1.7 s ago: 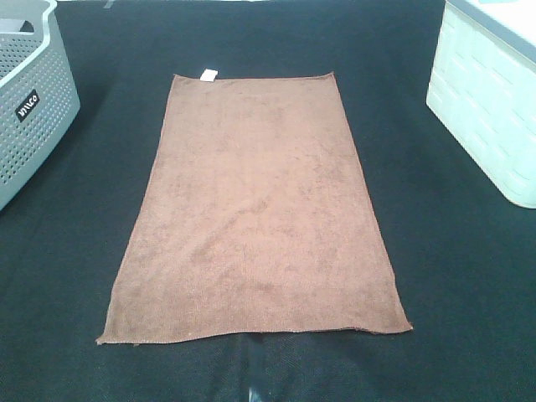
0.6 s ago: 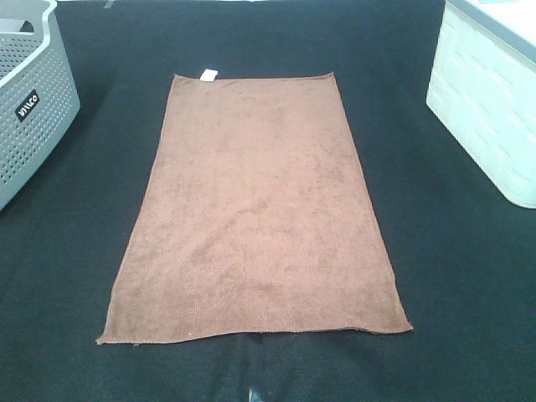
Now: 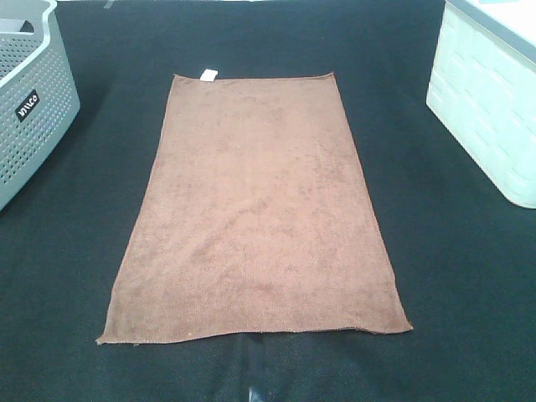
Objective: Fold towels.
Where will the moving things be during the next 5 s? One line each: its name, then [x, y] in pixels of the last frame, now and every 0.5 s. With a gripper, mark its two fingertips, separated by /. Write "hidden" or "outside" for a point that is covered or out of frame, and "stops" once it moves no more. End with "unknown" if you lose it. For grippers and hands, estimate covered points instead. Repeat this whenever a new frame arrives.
left gripper: outside outside outside outside outside outside [18, 208]/[0, 243] [58, 233]/[30, 268] [123, 276]/[81, 311] [143, 282]/[119, 303] [158, 286]/[156, 292]
right gripper: outside outside outside outside outside outside [503, 283]/[534, 312] [463, 283]/[506, 310] [397, 282]/[457, 307] [380, 286]/[413, 302] [367, 291]/[372, 299]

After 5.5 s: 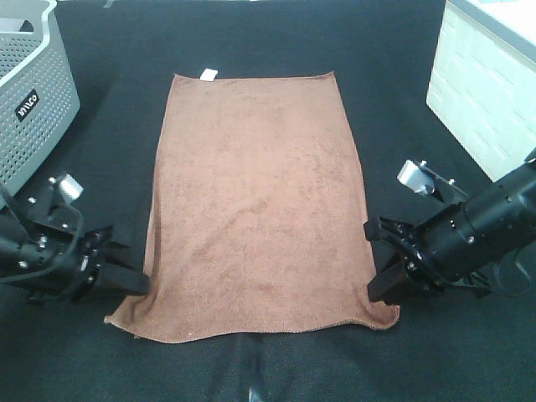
brown towel: [256, 215] [249, 244] [248, 233] [247, 207] [246, 168] [247, 151] stops
left gripper: [149, 283]/[147, 290] [98, 322]/[95, 331] [90, 296]/[86, 304] [101, 228]/[98, 234] [131, 127]/[127, 132] [153, 86]/[150, 91] [174, 84]/[165, 93] [201, 90]/[176, 105] [209, 100]/[175, 117] [190, 125]/[152, 147] [166, 161]/[119, 184]
right gripper: [369, 291]/[374, 299] [397, 321]/[402, 330] [397, 298]/[402, 306] [377, 221]/[382, 227] [342, 108]/[347, 113] [333, 85]/[338, 90] [327, 93]/[339, 100] [319, 93]/[350, 102] [322, 91]/[364, 103] [340, 112]/[385, 124] [358, 153]/[406, 162]

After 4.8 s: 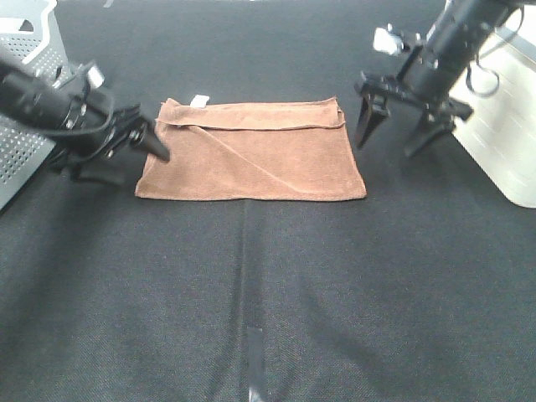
brown towel: [250, 152] [250, 152] [250, 152] [250, 153] [248, 157] [244, 179] [241, 155] [240, 147] stops
left gripper: [168, 157]/[121, 182] [161, 167]/[114, 187] [157, 162]/[112, 179] [172, 175]/[141, 184] [147, 180]/[137, 185] [126, 210]/[121, 215] [133, 147]/[129, 153] [146, 128]/[132, 137] [159, 134]/[131, 148] [172, 139]/[130, 158] [162, 138]/[138, 150]
right gripper: [359, 146]/[407, 155] [356, 165]/[405, 173] [339, 176]/[382, 186] [332, 180]/[359, 184] [349, 183]/[359, 186] [357, 206]/[363, 209] [344, 142]/[350, 145] [333, 119]/[349, 126] [322, 120]/[354, 131] [312, 121]/[358, 137] [314, 113]/[361, 129]

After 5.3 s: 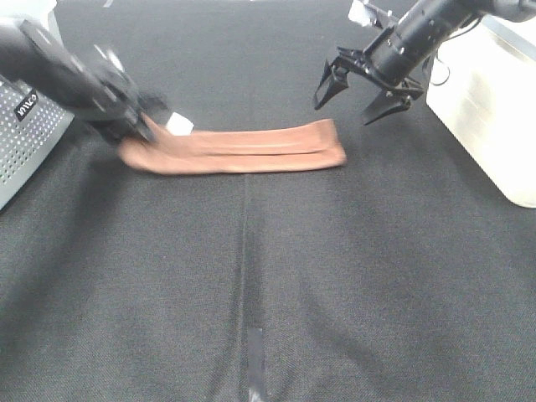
brown towel: [236, 150] [246, 146] [256, 141] [262, 143] [265, 144] [265, 145] [269, 147] stops
left gripper: [154, 137]/[144, 143] [210, 116]/[201, 122] [266, 95]/[257, 101] [287, 64]/[261, 84] [261, 39]/[228, 65] [212, 26]/[183, 52] [215, 38]/[183, 60] [194, 34]/[157, 47] [147, 29]/[112, 56] [107, 25]/[80, 74] outside
right gripper: [317, 107]/[363, 123] [316, 101]/[364, 119] [316, 95]/[365, 114] [308, 86]/[355, 111] [271, 86]/[313, 118] [231, 96]/[266, 131] [272, 105]/[310, 133] [300, 107]/[346, 128] [334, 91]/[391, 109] [379, 83]/[437, 103] [435, 75]/[467, 116]

